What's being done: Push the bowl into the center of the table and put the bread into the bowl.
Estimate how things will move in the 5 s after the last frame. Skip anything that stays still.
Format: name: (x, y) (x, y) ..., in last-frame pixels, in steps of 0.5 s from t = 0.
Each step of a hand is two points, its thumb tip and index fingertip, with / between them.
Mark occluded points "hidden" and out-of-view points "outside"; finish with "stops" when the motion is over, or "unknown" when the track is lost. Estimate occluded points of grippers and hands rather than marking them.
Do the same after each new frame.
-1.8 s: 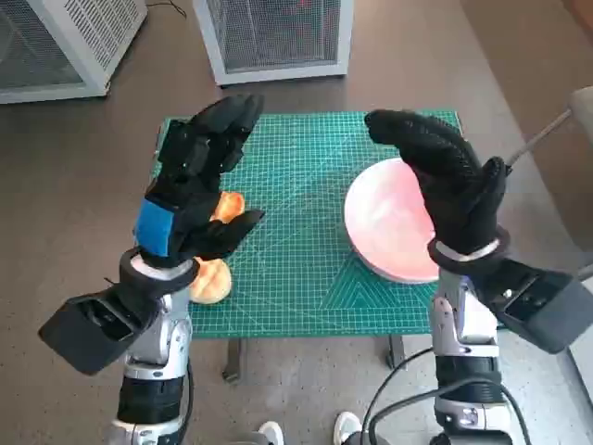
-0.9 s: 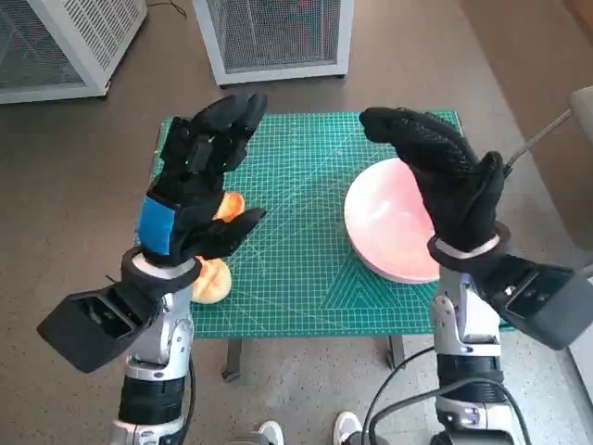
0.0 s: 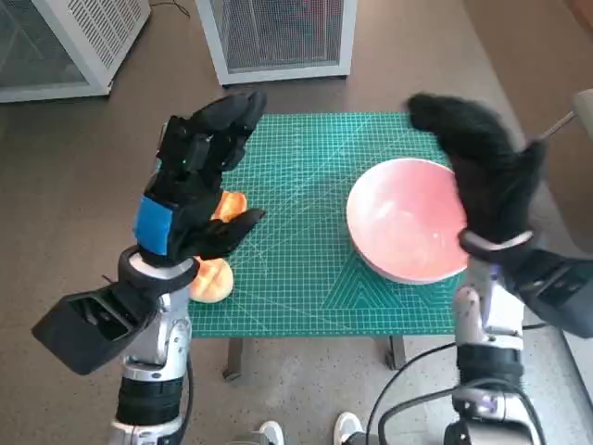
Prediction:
pink bowl: (414, 221) (414, 221) (414, 221) (414, 221) (405, 223) (383, 228) (354, 226) (339, 227) (328, 226) (319, 224) (318, 224)
left robot hand: (263, 211)/(262, 94) (263, 214)/(261, 94) (265, 215)/(261, 97) (260, 218)/(256, 101) (257, 218)/(252, 103) (244, 219)/(240, 104) (234, 223)/(228, 108) (228, 226)/(220, 111) (226, 226)/(216, 114) (225, 224)/(214, 114) (222, 219)/(211, 110)
right robot hand: (540, 144)/(410, 102) (584, 136)/(493, 91) (591, 143)/(530, 115) (571, 162)/(521, 144) (545, 172)/(498, 158) (512, 169)/(468, 158) (484, 157)/(438, 147) (468, 152)/(421, 144) (457, 140)/(410, 133) (455, 122)/(404, 114) (486, 101)/(415, 80)

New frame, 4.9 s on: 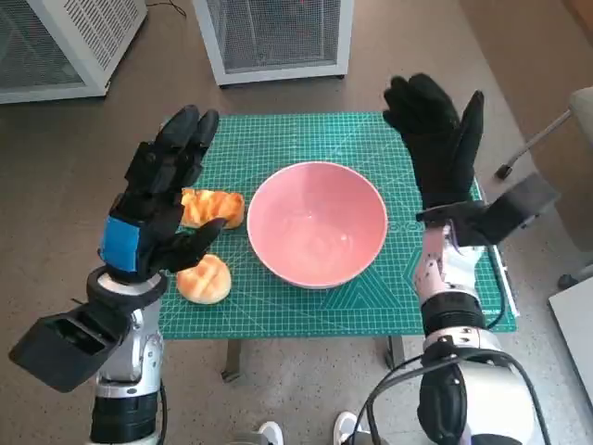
long ridged bread roll: (210, 209) (210, 209) (210, 209) (210, 209) (210, 209) (210, 209) (210, 209) hidden (207, 210) (203, 186) (209, 140)
left robot hand: (224, 221)/(215, 112) (214, 211)/(197, 100) (207, 209)/(188, 88) (204, 218)/(203, 109) (201, 225)/(211, 136) (205, 230)/(218, 154) (211, 234)/(225, 169) (212, 236)/(230, 182) (208, 233)/(229, 189) (204, 210)/(225, 164) (208, 167)/(231, 114)
right robot hand: (479, 93)/(419, 76) (515, 132)/(398, 95) (531, 164)/(384, 117) (539, 174)/(385, 123) (539, 176)/(386, 126) (544, 177)/(392, 126) (549, 177)/(398, 125) (551, 176)/(400, 124) (552, 179)/(402, 128) (548, 180)/(399, 131) (543, 180)/(395, 133)

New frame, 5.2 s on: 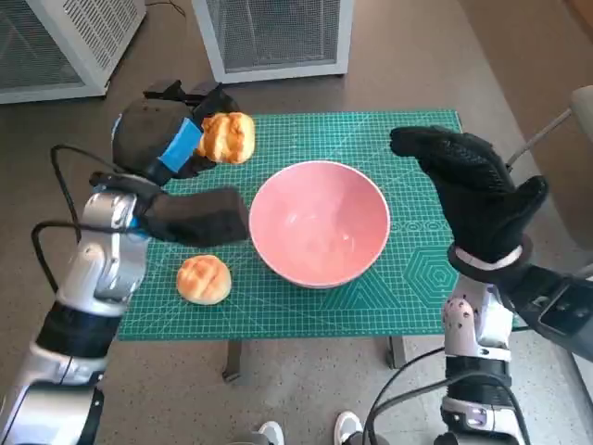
long ridged bread roll: (216, 136) (281, 164) (306, 203) (338, 225) (334, 230) (324, 240) stops
left robot hand: (215, 164)/(238, 109) (273, 190)/(311, 133) (295, 230)/(340, 178) (300, 238)/(347, 176) (273, 238)/(317, 156) (212, 263)/(243, 166) (193, 294)/(218, 198) (203, 311)/(229, 223) (214, 313)/(240, 234) (209, 307)/(236, 252) (202, 299)/(226, 267)
right robot hand: (542, 181)/(393, 134) (536, 183)/(388, 139) (537, 187)/(390, 143) (537, 189)/(391, 144) (533, 189)/(387, 145) (529, 189)/(383, 148) (525, 188)/(380, 148) (523, 184)/(377, 148) (527, 180)/(378, 145) (534, 181)/(384, 145) (535, 185)/(385, 146)

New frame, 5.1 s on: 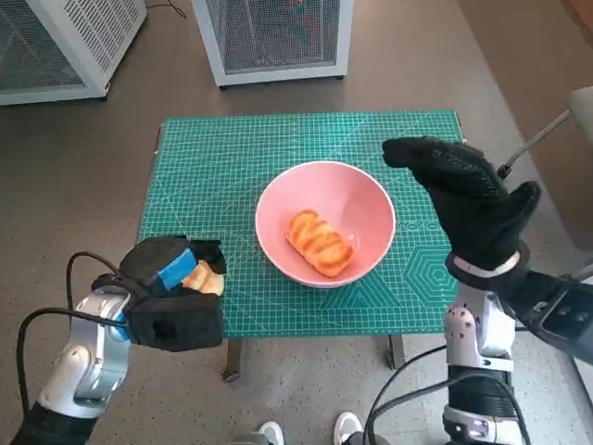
round bread bun: (199, 279) (194, 275) (199, 253) (238, 218) (297, 197) (328, 206) (338, 214) stops
left robot hand: (200, 297)/(223, 270) (195, 293)/(217, 269) (202, 271)/(221, 244) (238, 237)/(262, 210) (294, 219)/(323, 197) (325, 224)/(353, 205) (334, 230)/(363, 204) (339, 226)/(377, 164) (328, 212)/(352, 116) (289, 178)/(295, 60) (247, 167)/(249, 38)
right robot hand: (535, 185)/(385, 146) (529, 185)/(381, 147) (526, 183)/(380, 148) (524, 184)/(378, 148) (527, 185)/(382, 149) (534, 191)/(390, 153) (540, 192)/(395, 151) (537, 189)/(395, 147) (539, 177)/(394, 135) (554, 148)/(401, 103) (554, 115)/(404, 63)

